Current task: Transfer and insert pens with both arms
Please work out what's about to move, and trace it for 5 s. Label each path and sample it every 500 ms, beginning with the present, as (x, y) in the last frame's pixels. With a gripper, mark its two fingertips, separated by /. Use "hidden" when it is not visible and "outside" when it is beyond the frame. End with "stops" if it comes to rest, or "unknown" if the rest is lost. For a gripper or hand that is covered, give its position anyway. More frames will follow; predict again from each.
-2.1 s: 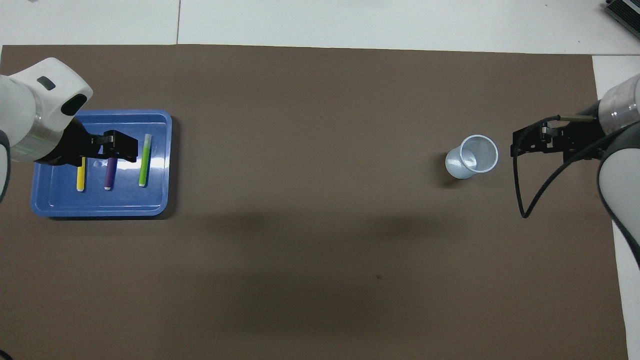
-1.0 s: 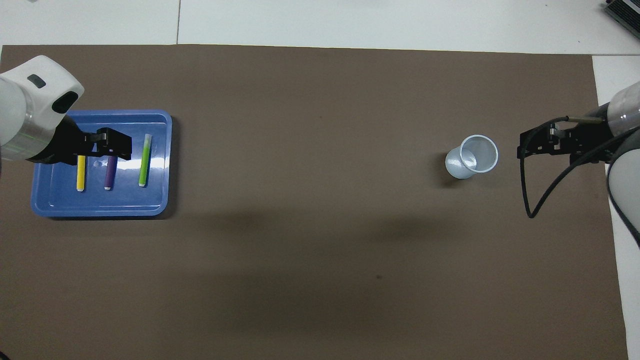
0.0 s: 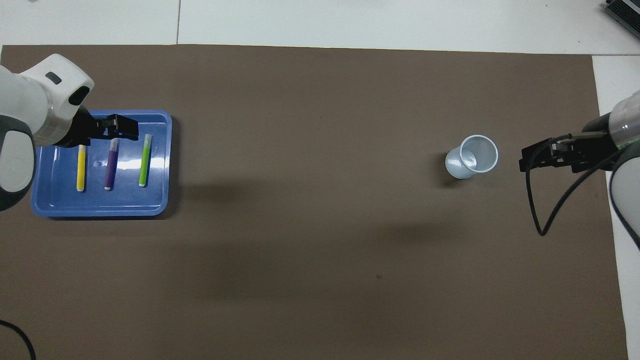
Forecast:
green pen: (145, 160) (145, 160) (145, 160) (145, 160) (145, 160) (145, 160) (145, 158) (137, 143) (142, 130) (167, 127) (217, 130)
robot's left gripper: (132, 127)/(89, 132) (142, 127)/(104, 131) (154, 141)/(119, 145) (160, 152)/(125, 155) (160, 158)/(129, 161) (154, 157)/(134, 159) (148, 156)/(141, 156) (137, 137)/(131, 138) (146, 125)/(140, 128) (167, 119)/(163, 125) (210, 123)/(208, 130)
robot's right gripper: (571, 167)/(522, 166) (568, 169)/(519, 169) (561, 174)/(511, 176) (559, 177)/(510, 179) (560, 177)/(510, 178) (557, 176)/(508, 179) (556, 177)/(508, 180) (555, 181)/(507, 185) (557, 180)/(510, 184) (541, 177)/(496, 181) (488, 164)/(454, 158)

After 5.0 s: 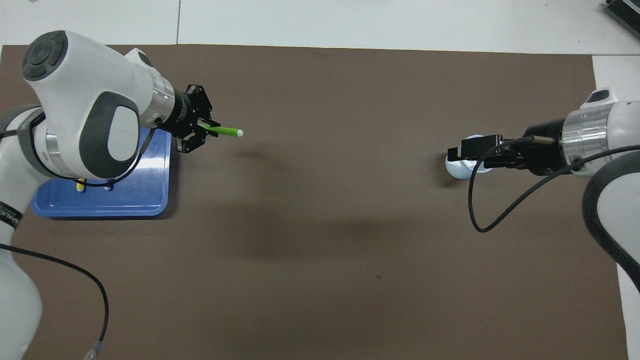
green pen: (221, 130) (263, 141) (320, 139) (367, 146) (379, 150) (378, 148) (380, 146) (381, 146) (414, 142) (488, 147) (503, 148)
robot's left gripper: (215, 125)/(213, 132) (269, 139)/(268, 146) (314, 137)/(315, 145) (358, 144)/(359, 151) (371, 148)/(373, 156) (372, 144)/(374, 152) (374, 142)/(376, 150) (373, 133)/(379, 159) (331, 112)/(341, 156) (256, 94)/(257, 138) (204, 98)/(194, 140)
robot's right gripper: (484, 162)/(451, 156) (436, 143)/(408, 127) (403, 142)/(374, 128) (393, 143)/(368, 135) (395, 145)/(378, 140) (397, 144)/(387, 142) (397, 142)/(390, 141) (398, 143)/(391, 142) (435, 138)/(428, 137) (507, 141)/(500, 142) (520, 140)/(512, 142)

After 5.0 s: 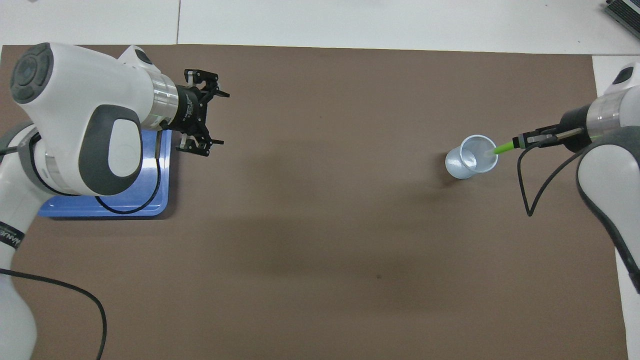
green pen: (504, 148) (489, 150) (479, 156) stops
robot's left gripper: (206, 98)/(197, 140) (155, 106)/(138, 145) (145, 104)/(129, 143) (126, 110)/(95, 138) (120, 133)/(78, 139) (107, 143)/(62, 145) (111, 142)/(63, 141) (122, 155)/(76, 155) (118, 170)/(71, 170) (113, 166)/(66, 165) (98, 161)/(51, 157)
robot's right gripper: (521, 141)/(513, 142) (507, 142)/(500, 143) (521, 139)/(490, 144) (554, 147)/(514, 155) (586, 168)/(541, 178) (586, 169)/(541, 179) stops

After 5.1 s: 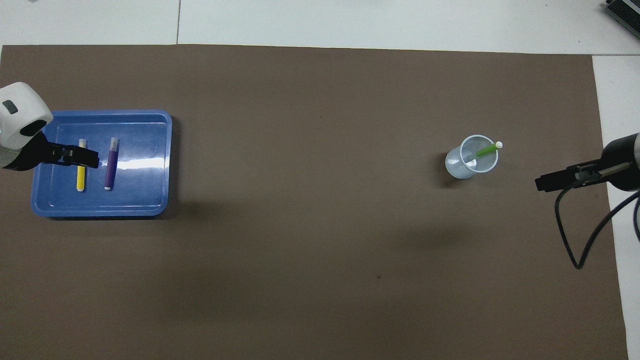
purple pen: (111, 164) (111, 164) (111, 164) (111, 164) (111, 164) (114, 164) (112, 158) (128, 149) (165, 139) (224, 140) (295, 149)
robot's left gripper: (93, 161)/(47, 157) (112, 159)/(71, 156) (127, 159)/(90, 156) (126, 159)/(92, 156) (129, 158)/(99, 156) (120, 156)/(110, 155) (115, 156)/(109, 156) (127, 136)/(121, 139) (157, 127)/(154, 133) (210, 132)/(209, 139) (281, 146)/(281, 153)
robot's right gripper: (584, 174)/(540, 184) (584, 174)/(540, 184) (596, 176)/(549, 187) (605, 175)/(556, 188) (602, 178)/(553, 191) (601, 180)/(553, 193) (602, 179)/(554, 193) (602, 179)/(553, 192) (598, 180)/(550, 192) (568, 180)/(527, 188) (510, 166)/(479, 167)

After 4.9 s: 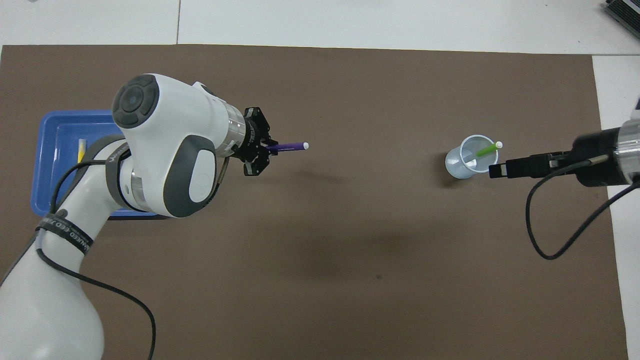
purple pen: (285, 147) (342, 157) (374, 160) (394, 157) (406, 155) (406, 153) (405, 151) (404, 147) (405, 145) (450, 148) (481, 151)
robot's left gripper: (273, 143)/(273, 151) (326, 157)/(328, 164) (373, 159)/(375, 167) (394, 157)/(396, 165) (395, 151)/(397, 158) (395, 148)/(397, 156) (394, 142)/(396, 150) (393, 141)/(396, 148) (389, 133)/(397, 158) (328, 112)/(338, 138) (249, 84)/(267, 116)
robot's right gripper: (523, 169)/(491, 172) (461, 150)/(433, 147) (453, 146)/(426, 147) (445, 144)/(420, 145) (432, 146)/(416, 147) (429, 145)/(416, 146) (418, 143)/(413, 144) (418, 142)/(413, 142) (427, 140)/(421, 141) (475, 143)/(469, 144) (516, 147)/(508, 149)

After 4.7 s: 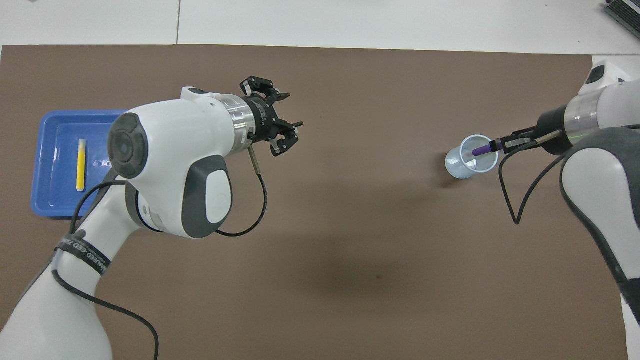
purple pen: (483, 150) (480, 152) (477, 154) (472, 157) stops
robot's left gripper: (289, 97)/(301, 123) (233, 77)/(256, 115) (206, 69)/(225, 111) (152, 68)/(161, 113) (128, 81)/(125, 123) (115, 119)/(83, 142) (99, 148)/(61, 153) (106, 162)/(70, 158) (92, 171)/(57, 167) (94, 171)/(63, 167) (87, 168)/(80, 166)
robot's right gripper: (499, 144)/(492, 146) (510, 149)/(503, 151) (500, 144)/(493, 146) (516, 137)/(491, 144) (579, 148)/(547, 155) (586, 159)/(549, 168) (591, 164)/(551, 175) stops

